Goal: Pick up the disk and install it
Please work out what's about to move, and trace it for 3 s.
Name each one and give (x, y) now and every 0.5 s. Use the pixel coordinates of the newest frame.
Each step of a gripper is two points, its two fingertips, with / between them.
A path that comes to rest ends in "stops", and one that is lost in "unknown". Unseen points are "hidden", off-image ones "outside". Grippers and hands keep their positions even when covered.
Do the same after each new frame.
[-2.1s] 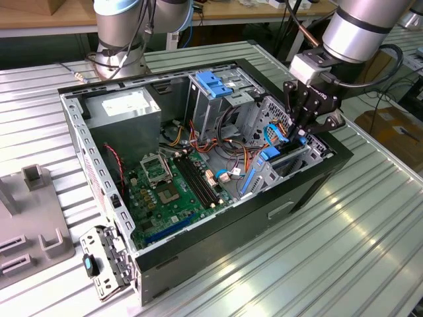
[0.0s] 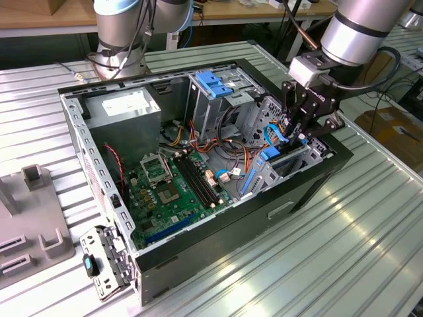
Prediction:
gripper: (289, 136)/(294, 141) (288, 135)/(295, 142) (291, 130)/(298, 137) (296, 121)/(304, 128) (299, 118)/(306, 124) (296, 119)/(303, 126) (294, 120)/(301, 127)

